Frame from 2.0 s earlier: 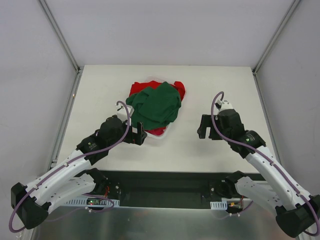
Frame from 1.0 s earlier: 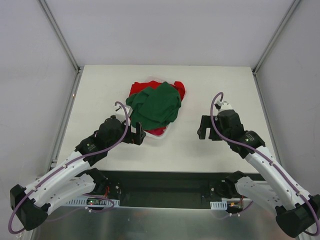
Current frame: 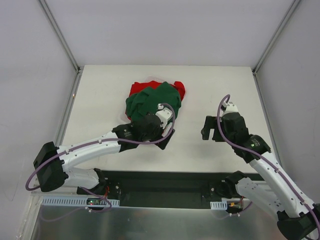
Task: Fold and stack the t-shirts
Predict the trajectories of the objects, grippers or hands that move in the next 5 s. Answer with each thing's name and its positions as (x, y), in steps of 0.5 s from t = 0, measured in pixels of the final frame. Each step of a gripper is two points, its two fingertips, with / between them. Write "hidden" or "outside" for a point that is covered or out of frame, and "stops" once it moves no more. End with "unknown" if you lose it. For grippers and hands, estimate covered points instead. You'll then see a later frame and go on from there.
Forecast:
white plastic basket: (154, 107) (154, 107) (154, 107) (151, 101) (131, 94) (113, 87) (103, 83) (94, 80) (84, 79) (80, 80) (80, 80)
green t-shirt: (154, 106) (154, 106) (155, 105) (152, 100) (131, 92) (112, 85) (102, 81) (93, 78) (83, 77) (79, 77) (79, 78)
red t-shirt: (155, 104) (155, 104) (156, 103) (153, 98) (131, 91) (113, 84) (103, 80) (94, 77) (84, 76) (80, 77) (80, 77)
robot's left gripper: (154, 128)/(168, 139) (159, 131)/(172, 143) (166, 134)/(168, 136) (164, 127)/(166, 129) (143, 112)/(145, 113) (131, 109)/(133, 110) (119, 105)/(122, 106) (112, 100)/(114, 101) (103, 97)/(105, 98) (94, 97)/(106, 99) (98, 92)/(113, 94)

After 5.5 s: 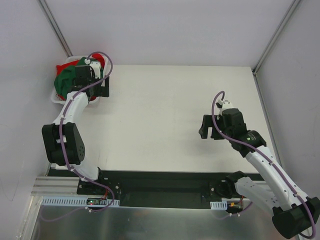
green t-shirt: (79, 79) (79, 79) (79, 79) (85, 79) (96, 80) (151, 112) (185, 141) stops
robot's left gripper: (91, 90)/(108, 92) (80, 84)/(98, 84) (87, 86)/(92, 86) (87, 81)/(87, 81) (103, 73)/(103, 73) (157, 91)/(158, 92) (163, 107)/(178, 118) (156, 124)/(170, 133) (157, 131)/(169, 139) (163, 139)/(164, 139) (160, 138)/(160, 138)
robot's right gripper: (200, 131)/(216, 130) (199, 132)/(215, 131) (198, 133)/(214, 132) (196, 132)/(212, 131) (198, 131)/(214, 130) (205, 129)/(222, 130) (208, 128)/(226, 129) (208, 128)/(226, 129) (208, 128)/(226, 129) (208, 128)/(226, 129) (200, 133)/(216, 133)

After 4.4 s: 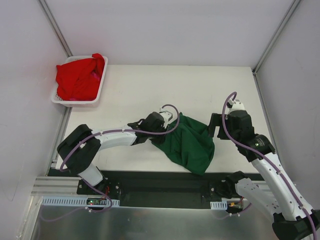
green t-shirt: (186, 143) (186, 143) (186, 143) (186, 143) (186, 143) (186, 143) (186, 143) (186, 143) (186, 143) (186, 141) (186, 130)
robot's left gripper: (162, 138)/(165, 140) (160, 138)/(160, 138) (159, 138)/(160, 138) (159, 140)/(165, 143) (158, 136)/(167, 142) (157, 136)/(166, 142) (156, 137)/(165, 143) (158, 137)/(164, 142) (161, 139)/(162, 140) (160, 140)/(160, 140) (150, 128)/(150, 129)
robot's right gripper: (208, 128)/(226, 129) (201, 134)/(217, 134) (197, 130)/(213, 130) (196, 127)/(212, 128) (196, 128)/(212, 128) (196, 128)/(212, 128) (196, 128)/(212, 128) (196, 130)/(210, 129) (203, 129)/(203, 129) (208, 125)/(208, 125) (222, 117)/(222, 117)

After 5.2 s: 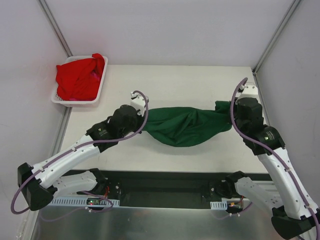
green t-shirt: (186, 125) (187, 120) (184, 121) (198, 140) (208, 143) (207, 144) (206, 146) stops
robot's left gripper: (142, 119)/(143, 120) (130, 111)/(131, 112) (125, 113)/(126, 114) (111, 113)/(129, 120) (127, 119)/(144, 126) (153, 121)/(167, 129) (159, 121)/(173, 130) (177, 128)/(188, 136) (191, 137)/(200, 145) (164, 133)/(175, 139) (160, 130)/(171, 137)
robot's right gripper: (232, 110)/(232, 110) (246, 108)/(246, 108) (244, 108)/(244, 108) (241, 113)/(241, 113) (236, 116)/(236, 116) (235, 118)/(235, 118) (225, 136)/(241, 138) (222, 135)/(238, 137) (220, 135)/(236, 136) (202, 139)/(215, 138) (199, 146)/(212, 144)

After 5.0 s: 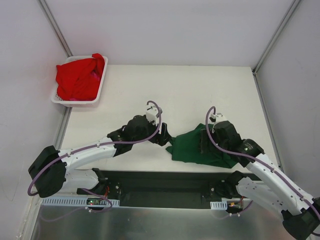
robot's left gripper: (160, 130)/(171, 137) (156, 132)/(167, 138) (153, 133)/(165, 139) (154, 135)/(167, 141) (171, 137)/(181, 143) (178, 135)/(187, 140) (177, 137)/(186, 142) (175, 138)/(184, 144) (178, 138)/(184, 142) (181, 139)/(182, 139) (177, 136)/(177, 136)
robot's right gripper: (199, 146)/(212, 144) (198, 147)/(211, 146) (203, 143)/(208, 142) (208, 140)/(208, 140) (210, 139)/(210, 139) (211, 140)/(211, 140) (212, 140)/(212, 140) (212, 140)/(212, 140) (212, 140)/(212, 140) (212, 140)/(212, 140) (216, 139)/(216, 139)

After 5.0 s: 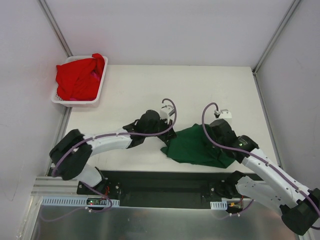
green t-shirt: (201, 146) (190, 136) (190, 132) (195, 124) (187, 125) (178, 133) (178, 134) (183, 129) (189, 129) (186, 133) (179, 137)
robot's left gripper: (176, 134)/(176, 134) (152, 117)/(153, 117) (138, 117)/(138, 117) (128, 103)/(128, 103) (106, 101)/(107, 101) (88, 110)/(89, 110) (109, 107)/(110, 107) (123, 84)/(123, 84) (124, 92)/(125, 92) (127, 125)/(128, 125) (134, 133)/(134, 133)
robot's right gripper: (216, 138)/(216, 138) (231, 120)/(231, 120) (243, 112)/(243, 112) (258, 101)/(258, 101) (266, 102)/(266, 102) (272, 101)/(272, 101) (251, 103)/(251, 103) (242, 87)/(242, 87) (241, 89)/(241, 89) (221, 129)/(221, 129) (216, 142)/(217, 142)

